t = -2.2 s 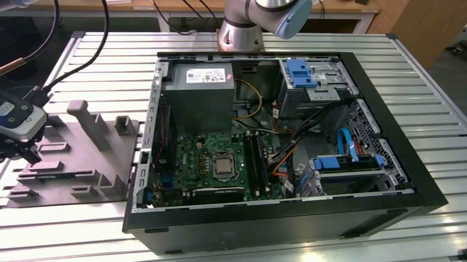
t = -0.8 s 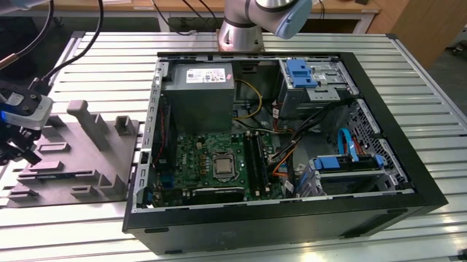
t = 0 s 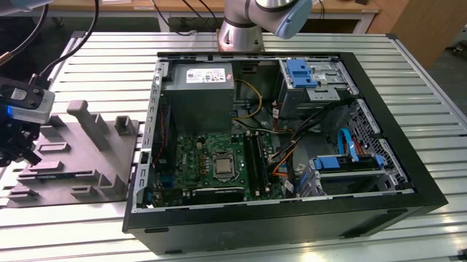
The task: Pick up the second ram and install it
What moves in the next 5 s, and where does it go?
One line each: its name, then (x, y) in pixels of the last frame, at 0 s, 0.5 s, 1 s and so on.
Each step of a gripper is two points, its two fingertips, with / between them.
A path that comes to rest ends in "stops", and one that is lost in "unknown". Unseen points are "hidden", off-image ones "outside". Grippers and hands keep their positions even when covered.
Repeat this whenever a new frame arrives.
gripper: (40, 169)/(40, 169) (40, 169)/(40, 169) (40, 170)/(40, 170) (40, 170)/(40, 171) (40, 172)/(40, 172) (42, 173)/(41, 174) (44, 174)/(44, 174) (46, 174)/(46, 175) (48, 175)/(48, 175) stops

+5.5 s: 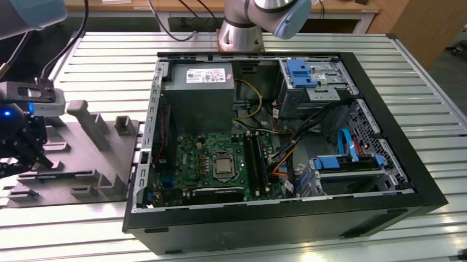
gripper: (52, 174)/(52, 174) (51, 175)/(51, 175) (52, 176)/(52, 177) (53, 177)/(53, 177) (54, 178)/(54, 178) (55, 178)/(55, 178) (55, 178)/(55, 178) (55, 178)/(54, 179) (57, 173)/(52, 184) (59, 174)/(54, 186) (61, 176)/(56, 188)

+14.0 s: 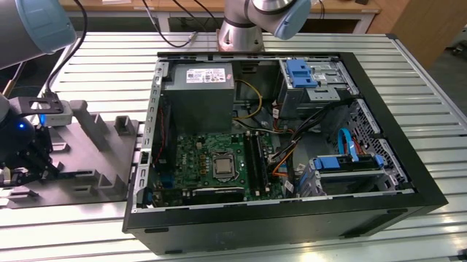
RAM stick: (57, 175) (57, 175) (57, 175) (57, 175) (57, 175) (56, 175) (53, 172) (49, 169) (43, 163) (36, 157) (29, 151)
gripper: (59, 181)/(58, 182) (59, 181)/(58, 182) (59, 181)/(58, 182) (59, 181)/(59, 182) (59, 181)/(59, 182) (59, 181)/(58, 182) (56, 179)/(55, 179) (52, 176)/(51, 176) (46, 171)/(46, 172) (39, 166)/(39, 167) (32, 160)/(31, 161)

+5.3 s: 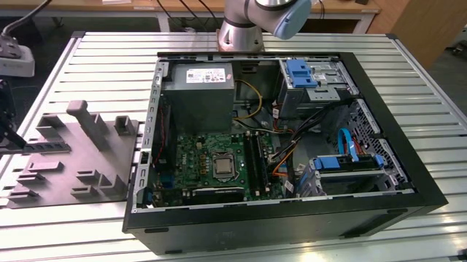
RAM stick: (26, 148) (17, 140) (8, 131) (1, 122) (0, 112) (0, 101) (0, 101) (0, 100) (0, 100) (13, 100) (30, 100)
gripper: (27, 156)/(26, 157) (17, 149)/(17, 150) (7, 142)/(7, 143) outside outside outside outside outside outside (2, 110)/(1, 111) (20, 109)/(19, 110)

